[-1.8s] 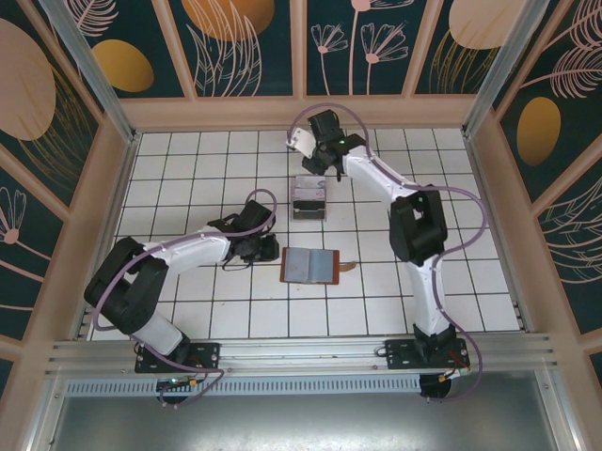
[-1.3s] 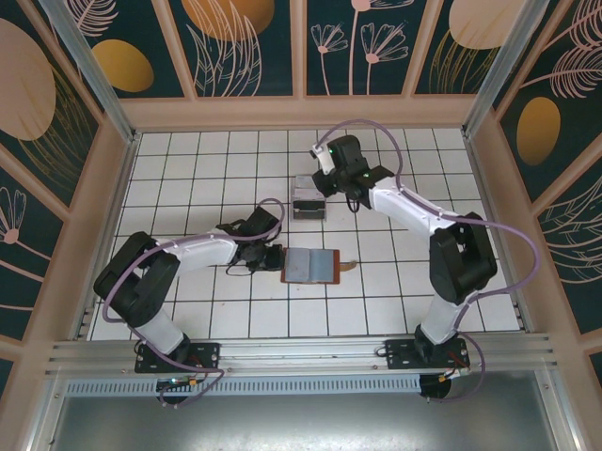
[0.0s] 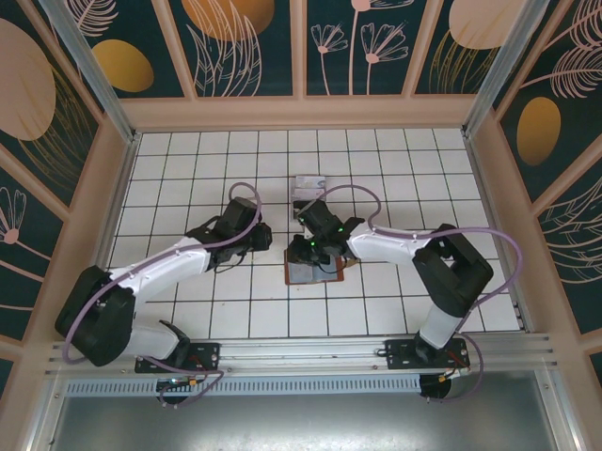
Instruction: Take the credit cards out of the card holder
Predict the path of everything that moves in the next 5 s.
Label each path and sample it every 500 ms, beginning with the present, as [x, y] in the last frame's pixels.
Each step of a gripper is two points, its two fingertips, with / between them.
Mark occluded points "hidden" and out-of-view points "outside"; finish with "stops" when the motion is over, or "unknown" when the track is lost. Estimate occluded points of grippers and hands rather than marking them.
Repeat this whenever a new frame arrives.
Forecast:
robot's left gripper: [263, 235]/[268, 235] [256, 233]/[261, 232] [255, 232]/[260, 232] [256, 232]/[261, 232] [260, 232]/[264, 232] [264, 231]/[269, 230] [278, 238]/[283, 238] [286, 241]/[291, 241] [288, 244]/[293, 244] [285, 256]/[290, 257] [284, 260]/[288, 260]
robot's right gripper: [290, 258]/[296, 259] [285, 264]/[293, 265] [290, 264]/[300, 265] [298, 262]/[309, 262] [309, 260]/[320, 259] [316, 262]/[328, 260] [325, 265]/[338, 264] [331, 269]/[345, 269] [327, 271]/[339, 272] [328, 271]/[338, 272] [325, 263]/[337, 264]

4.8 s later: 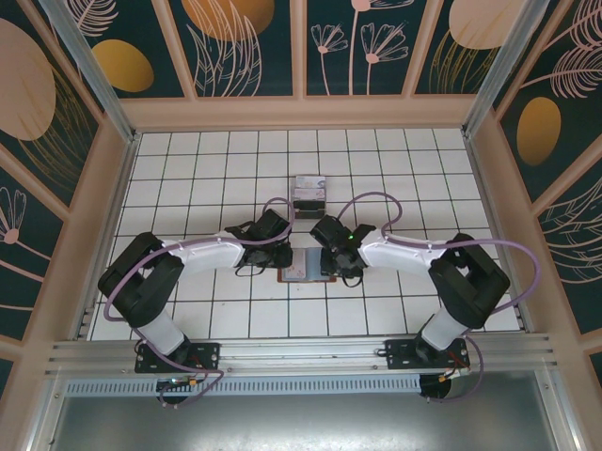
robot's right gripper: [329, 269]/[340, 270] [312, 258]/[321, 260] [300, 261]/[305, 262] [300, 263]/[305, 263] [304, 263]/[309, 263] [303, 262]/[310, 263] [302, 261]/[310, 262] [302, 263]/[309, 264] [302, 264]/[307, 264] [304, 264]/[307, 266] [301, 268]/[304, 269]

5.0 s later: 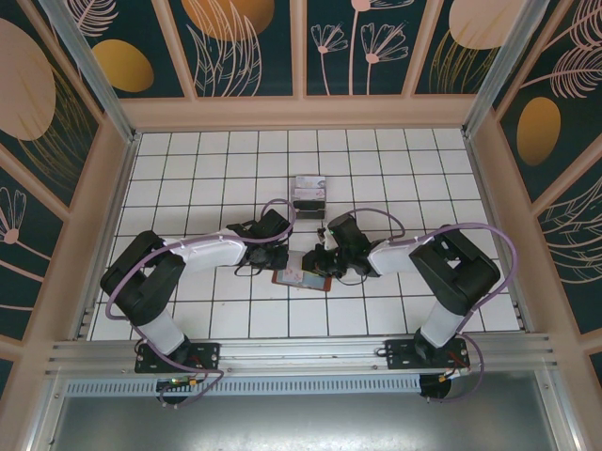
white card with red pattern: [293, 267] [294, 267] [298, 268] [302, 269] [302, 269] [303, 269] [307, 269] [314, 270] hidden hidden hidden
robot's left gripper: [278, 262]/[281, 262] [277, 262]/[281, 262] [279, 261]/[282, 262] [278, 261]/[282, 261] [291, 262]/[296, 263] [293, 267]/[298, 267] [291, 265]/[296, 265] [288, 264]/[293, 264] [285, 262]/[291, 263] [281, 253]/[287, 253] [266, 265]/[272, 265]
robot's right gripper: [301, 268]/[304, 269] [303, 269]/[303, 269] [308, 269]/[308, 269] [312, 270]/[312, 270] [312, 270]/[312, 270] [312, 270]/[312, 270] [314, 270]/[315, 270] [323, 271]/[323, 271] [328, 262]/[328, 262] [328, 231]/[328, 231] [326, 218]/[327, 217]

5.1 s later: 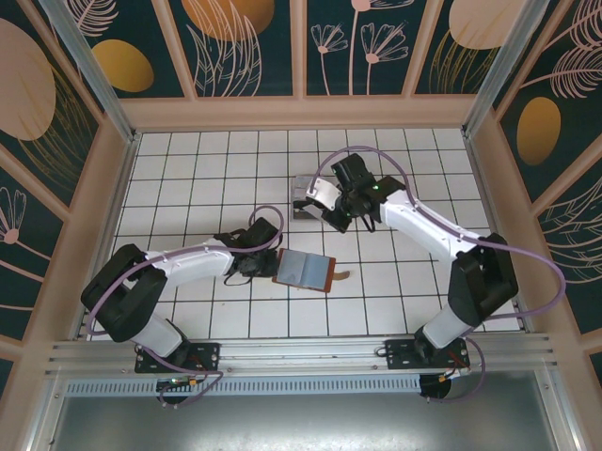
robot's right gripper: [326, 214]/[326, 214] [325, 196]/[325, 196] [317, 188]/[317, 188] [317, 193]/[317, 193] [316, 195]/[316, 190] [315, 189]/[315, 183] [309, 198]/[309, 188] [310, 197]/[310, 187] [308, 203]/[308, 192] [312, 197]/[312, 186] [311, 183]/[312, 172]

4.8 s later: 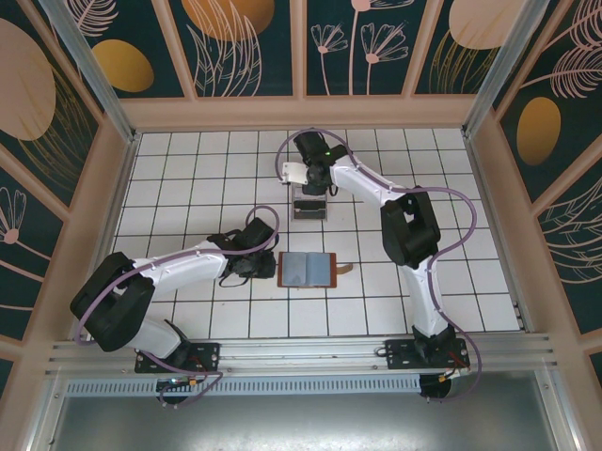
brown card holder with clear sleeves: [307, 270] [307, 270] [307, 270] [307, 270] [307, 270] [307, 270] [307, 270] [308, 270] [312, 270] [317, 270] [324, 270]
white card with grey pattern: [309, 189] [309, 185] hidden hidden hidden hidden hidden hidden [298, 268] [305, 270] [312, 270]
robot's left gripper: [264, 268]/[270, 269] [265, 267]/[271, 268] [267, 260]/[274, 261] [267, 246]/[274, 246] [264, 232]/[273, 232] [248, 234]/[258, 233] [248, 234]/[258, 234] [248, 235]/[258, 234] [248, 233]/[259, 232] stops
robot's right gripper: [311, 187]/[312, 176] [309, 177]/[311, 167] [312, 179]/[316, 176] [310, 202]/[312, 202] [289, 242]/[293, 242] [281, 265]/[286, 266] [282, 269]/[288, 270] [288, 270]/[296, 270] [295, 267]/[307, 267] [303, 268]/[320, 267] [314, 266]/[333, 265]

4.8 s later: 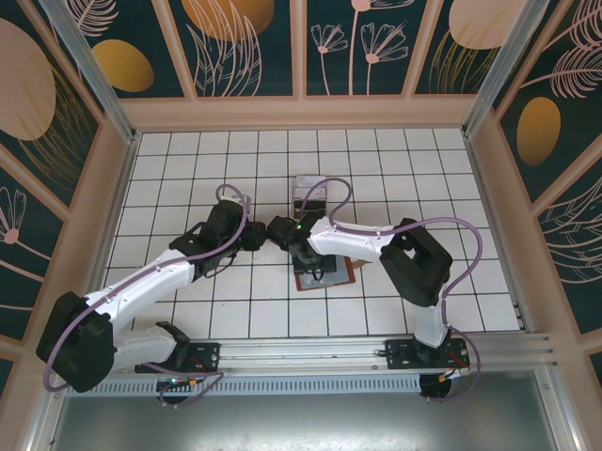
brown card holder with clear sleeves: [324, 270] [324, 270] [324, 270] [318, 269] [310, 269] [303, 269] stops
white card with grey pattern: [311, 271] [312, 270] [313, 270] [308, 269] [298, 268] [291, 268] stops
robot's left gripper: [251, 230]/[262, 229] [254, 229]/[265, 228] [261, 230]/[271, 230] [270, 241]/[279, 240] [279, 254]/[287, 254] [276, 262]/[284, 262] [275, 264]/[283, 265] [274, 268]/[282, 269] stops
robot's right gripper: [308, 268]/[328, 266] [324, 266]/[344, 266] [334, 270]/[356, 272] [336, 271]/[354, 273] [323, 273]/[338, 275] [318, 271]/[334, 274] [314, 257]/[330, 260] [297, 255]/[310, 258] [290, 261]/[301, 263] stops

